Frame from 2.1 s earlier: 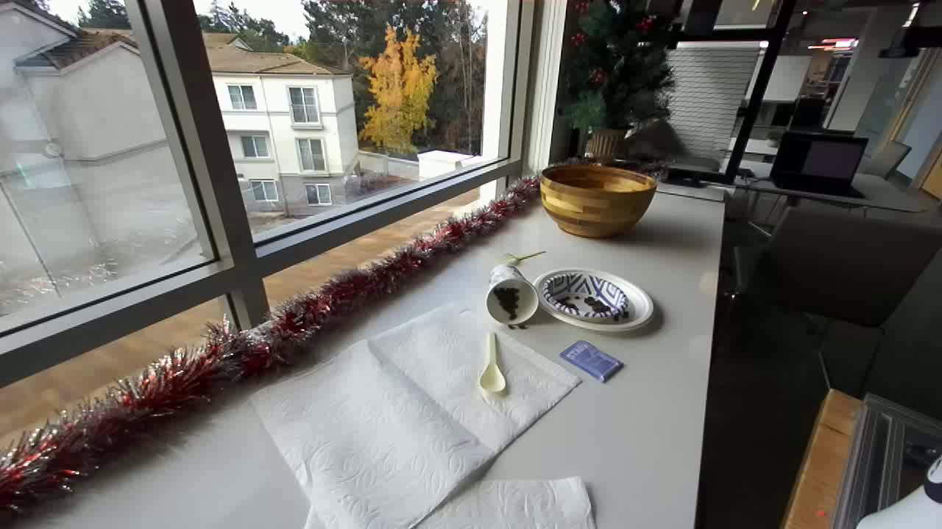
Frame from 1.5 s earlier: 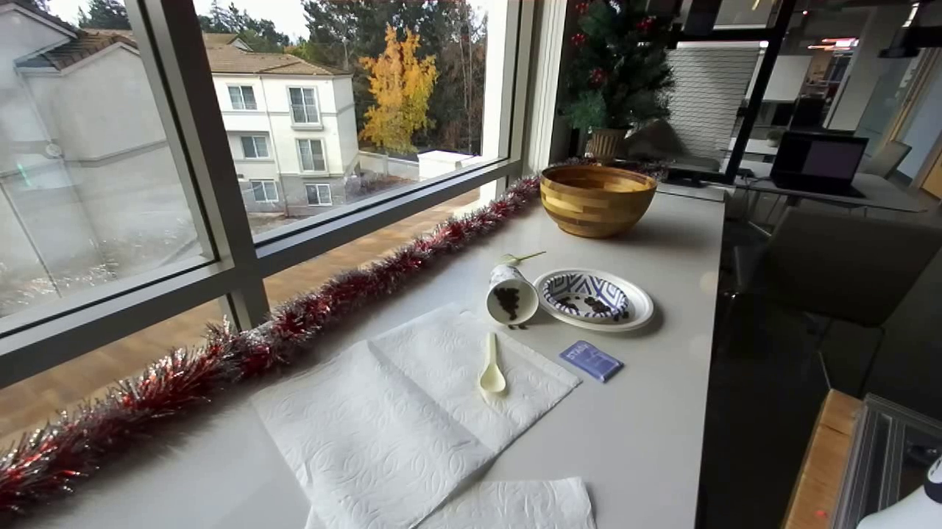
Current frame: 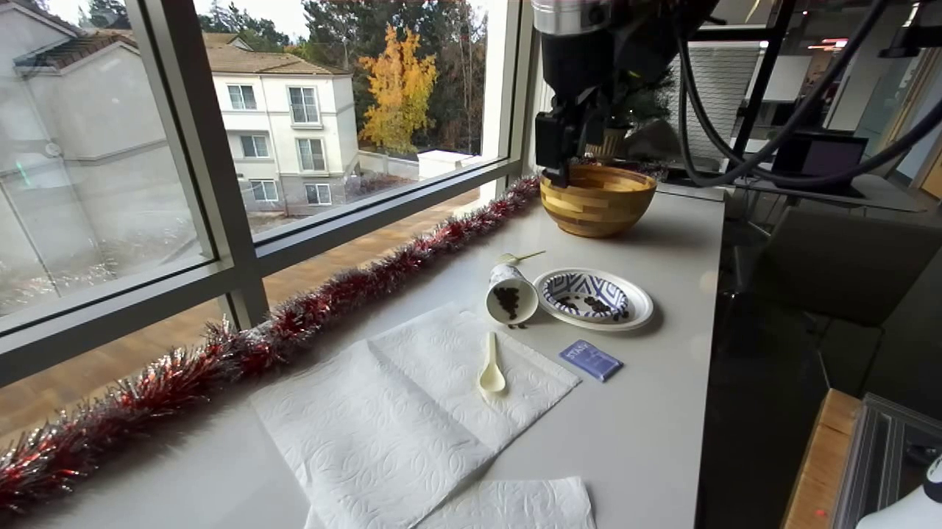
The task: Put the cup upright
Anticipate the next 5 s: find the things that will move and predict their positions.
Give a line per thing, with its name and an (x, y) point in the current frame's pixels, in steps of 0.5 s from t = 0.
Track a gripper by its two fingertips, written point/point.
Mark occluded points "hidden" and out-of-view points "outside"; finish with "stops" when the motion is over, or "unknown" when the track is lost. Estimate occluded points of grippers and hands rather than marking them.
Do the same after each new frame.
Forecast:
patterned paper cup: (511, 297) (511, 297) (511, 297) (511, 297) (511, 297) (511, 297) (511, 297) (509, 293) (506, 284) (511, 275) (524, 267)
gripper: (591, 145)/(559, 184) (551, 199)/(524, 241) (537, 240)/(514, 283) (533, 244)/(510, 286) (529, 259)/(511, 304) (526, 256)/(513, 302) (517, 261)/(504, 305) (513, 269)/(506, 295) (509, 269)/(508, 272) (517, 260)/(516, 263) (533, 261)/(531, 264)

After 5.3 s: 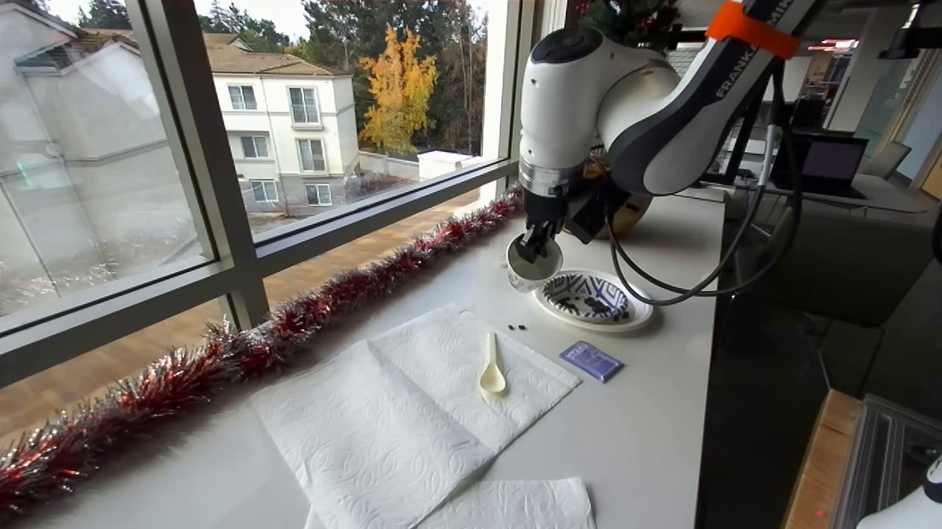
patterned paper cup: (531, 263) (517, 284) (506, 289) (500, 275) (501, 264) (504, 253) (506, 256) (500, 253) (491, 257) stops
gripper: (540, 255)/(538, 257) (533, 278)/(530, 279) (518, 287)/(516, 288) (518, 277)/(515, 278) (508, 263)/(505, 262) (519, 252)/(515, 251) (525, 264)/(522, 263) (518, 263)/(516, 262) (522, 264)/(504, 257) (524, 253)/(487, 239) (510, 246)/(474, 229)

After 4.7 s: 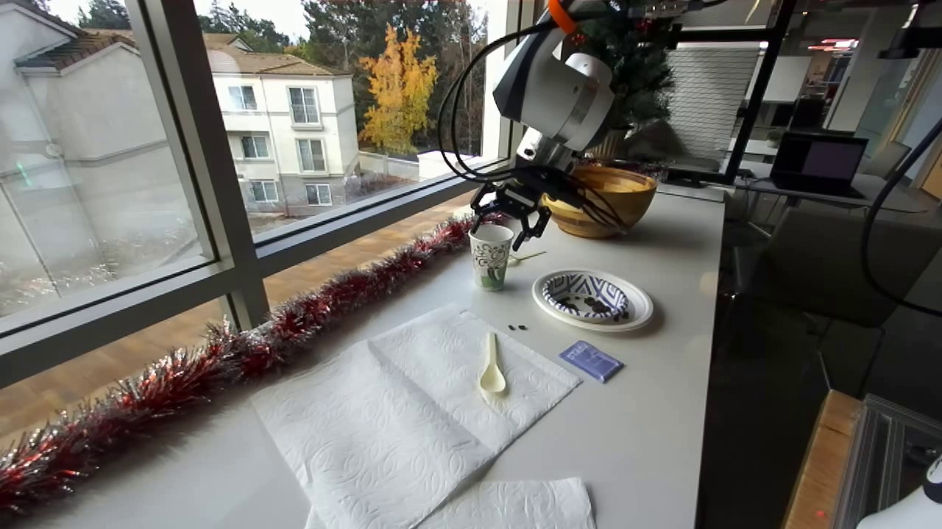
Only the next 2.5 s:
gripper: (513, 249)/(475, 233) (527, 247)/(491, 231) (540, 232)/(503, 226) (540, 219)/(504, 232) (566, 205)/(532, 229) (566, 205)/(533, 229)

